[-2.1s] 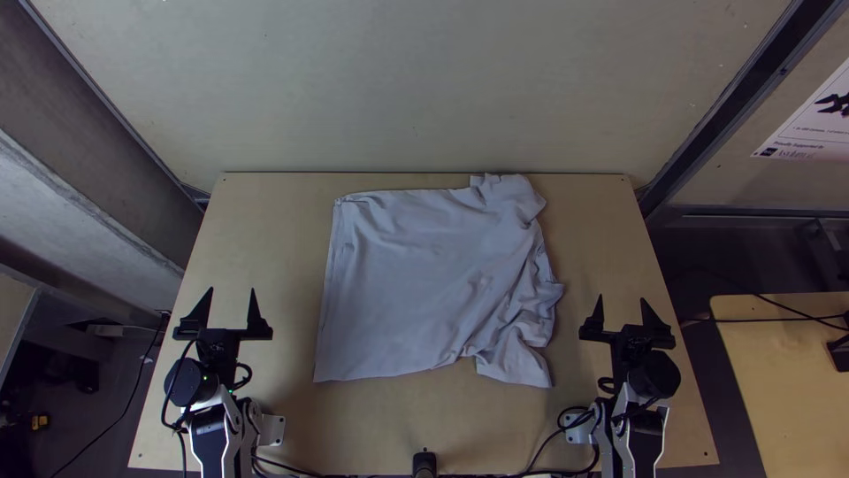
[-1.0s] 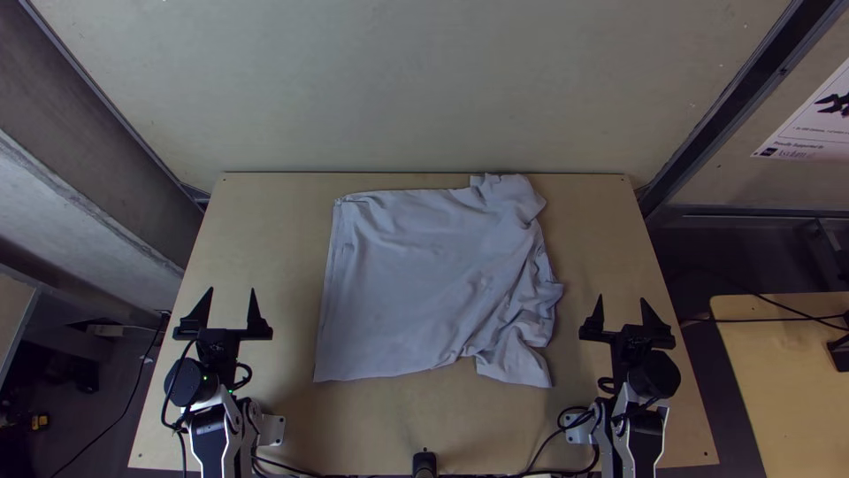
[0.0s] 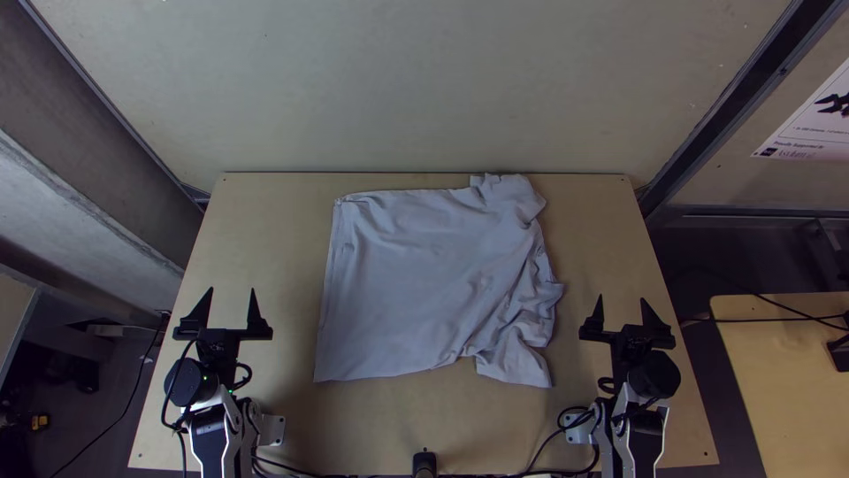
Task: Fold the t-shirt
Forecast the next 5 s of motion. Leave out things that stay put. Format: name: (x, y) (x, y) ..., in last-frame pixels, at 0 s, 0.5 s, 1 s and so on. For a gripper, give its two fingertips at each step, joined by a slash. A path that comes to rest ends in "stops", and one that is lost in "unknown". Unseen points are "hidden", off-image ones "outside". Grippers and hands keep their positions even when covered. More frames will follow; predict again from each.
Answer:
robot's left gripper: (214, 288)/(259, 290) (217, 287)/(262, 290) (219, 288)/(263, 289) (230, 285)/(274, 292) (246, 272)/(288, 286) (272, 211)/(309, 234) (296, 191)/(328, 211) (312, 179)/(340, 196) (319, 191)/(345, 205) (319, 184)/(345, 198) (318, 191)/(343, 204)
robot's right gripper: (598, 294)/(642, 298) (596, 294)/(640, 297) (595, 294)/(640, 297) (593, 296)/(638, 294) (593, 282)/(638, 273) (578, 257)/(618, 239) (554, 228)/(589, 211) (533, 206)/(565, 190) (524, 206)/(554, 193) (522, 199)/(551, 189) (515, 203)/(542, 192)

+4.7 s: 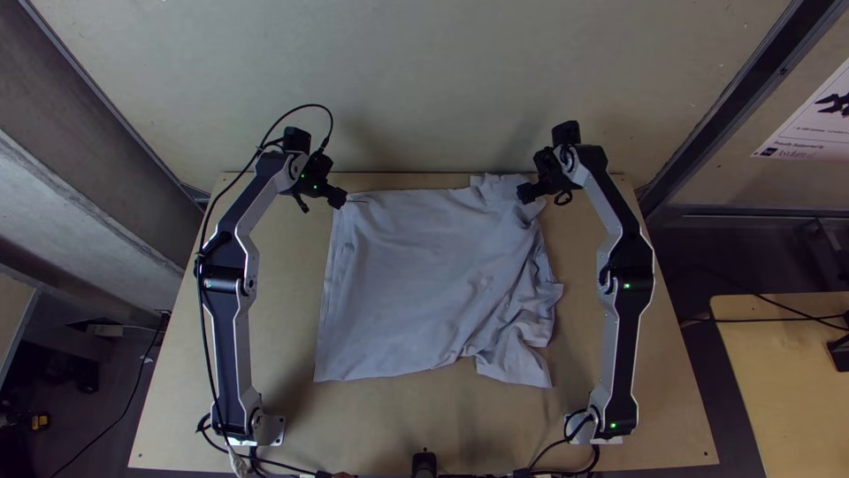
light grey t-shirt: (436, 280) (436, 280) (436, 280) (436, 280) (436, 279) (434, 278) (434, 281) (434, 288) (434, 297) (434, 305) (434, 308)
robot's left gripper: (318, 187)/(343, 201) (318, 191)/(344, 204) (325, 194)/(349, 208) (328, 195)/(352, 208) (327, 193)/(351, 206) (320, 185)/(345, 194) (319, 184)/(345, 193) (313, 189)/(340, 199) (308, 215)/(336, 226) (321, 250)/(325, 252) (316, 283)/(316, 283)
robot's right gripper: (520, 198)/(548, 187) (515, 203)/(542, 192) (514, 206)/(541, 195) (513, 208)/(539, 196) (512, 207)/(538, 196) (512, 191)/(539, 178) (510, 204)/(538, 191) (509, 206)/(538, 189) (502, 229)/(531, 208) (507, 276)/(535, 253) (525, 298)/(550, 278)

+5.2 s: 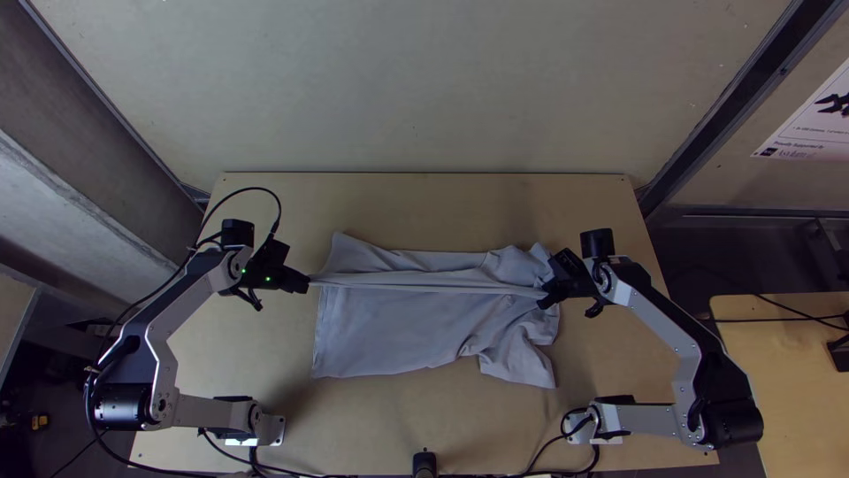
light grey t-shirt: (434, 309) (434, 309) (434, 309) (434, 309) (434, 309) (434, 309) (434, 309) (434, 308) (435, 307) (436, 301) (436, 292)
robot's left gripper: (305, 280)/(305, 280) (311, 286)/(334, 300) (307, 298)/(329, 320) (320, 321)/(335, 352) (324, 346)/(332, 383) (321, 348)/(327, 386) (319, 348)/(325, 385) (318, 345)/(324, 382) (308, 340)/(316, 378) (304, 324)/(316, 361) (303, 289)/(316, 324)
robot's right gripper: (531, 296)/(557, 277) (529, 299)/(554, 280) (528, 324)/(552, 299) (527, 369)/(544, 336) (525, 391)/(535, 353) (527, 390)/(537, 354) (526, 387)/(537, 351) (525, 387)/(536, 351) (521, 381)/(533, 345) (523, 364)/(539, 330) (524, 319)/(544, 287)

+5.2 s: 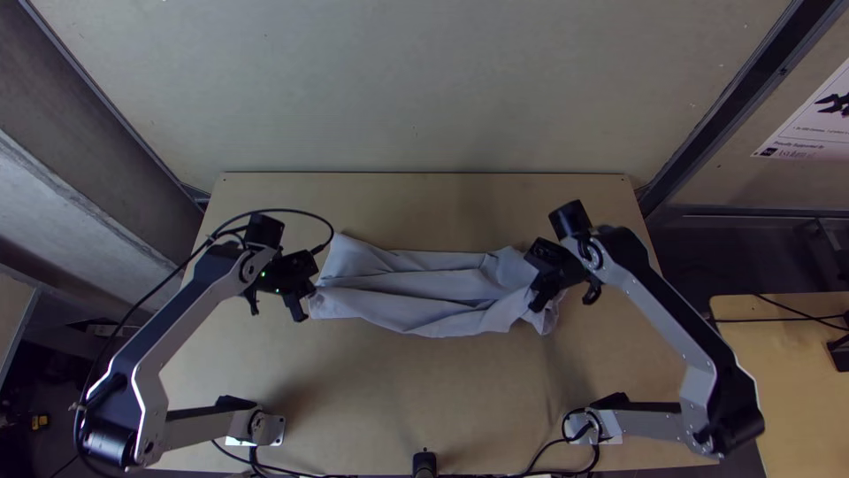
robot's left gripper: (305, 274)/(317, 307) (307, 250)/(319, 281) (308, 246)/(318, 276) (314, 239)/(324, 267) (316, 240)/(326, 267) (312, 238)/(325, 264) (301, 235)/(319, 256) (297, 266)/(315, 277) (300, 276)/(317, 282) (311, 278)/(327, 281) (330, 273)/(344, 275)
robot's right gripper: (521, 303)/(541, 273) (514, 269)/(534, 242) (517, 267)/(537, 243) (517, 257)/(537, 234) (515, 260)/(535, 237) (519, 254)/(540, 232) (522, 247)/(546, 223) (512, 259)/(536, 233) (509, 263)/(533, 236) stops

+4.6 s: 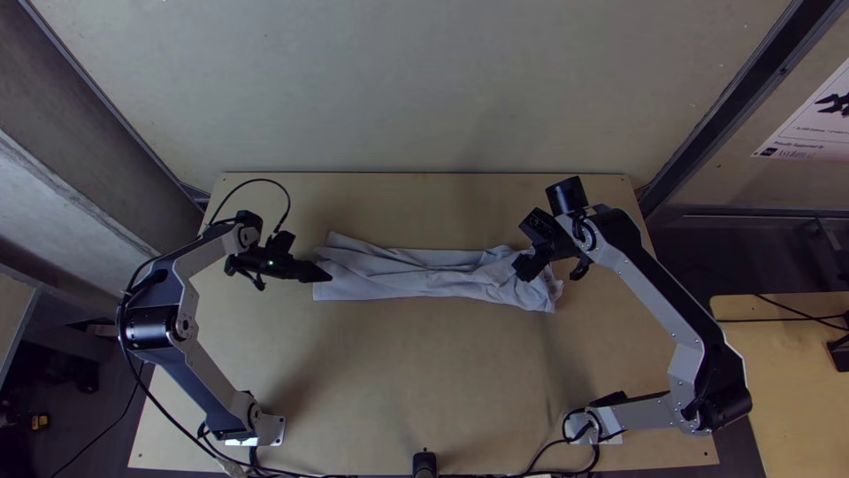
light grey t-shirt: (436, 274) (436, 274) (436, 275) (400, 278) (363, 281) (350, 282) (373, 281) (396, 280) (409, 281) stops
robot's left gripper: (316, 277)/(331, 281) (332, 272)/(346, 274) (333, 276)/(348, 277) (292, 280)/(305, 275) (244, 289)/(255, 285) (264, 280)/(276, 284) (312, 269)/(324, 274) (373, 264)/(388, 270) (412, 272)/(429, 279) (422, 274)/(438, 281) (435, 276)/(450, 284)

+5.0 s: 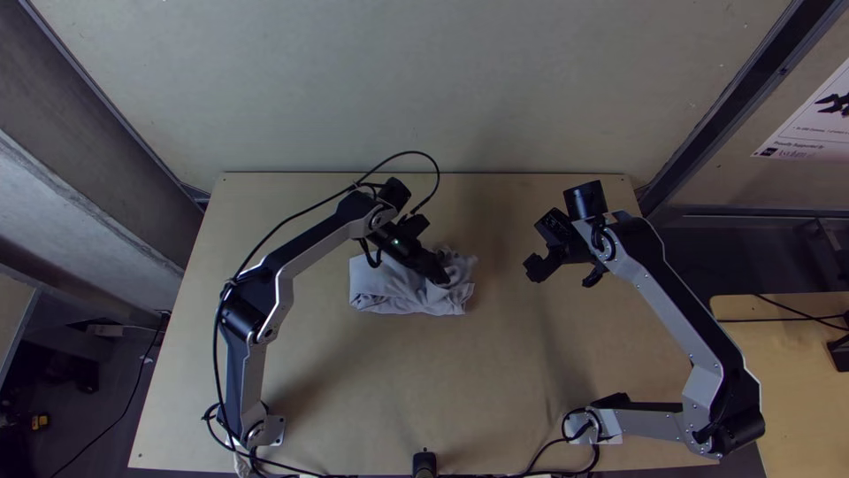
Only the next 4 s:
robot's left gripper: (435, 276)/(450, 284) (400, 259)/(417, 272) (335, 226)/(363, 245) (255, 217)/(296, 239) (228, 253)/(272, 269) (236, 282)/(279, 294) stops
robot's right gripper: (523, 264)/(551, 239) (519, 266)/(547, 239) (530, 257)/(563, 233) (577, 249)/(622, 236) (601, 248)/(650, 244) (585, 266)/(630, 263) (581, 283)/(628, 279) (576, 289)/(621, 283) (578, 291)/(623, 285)

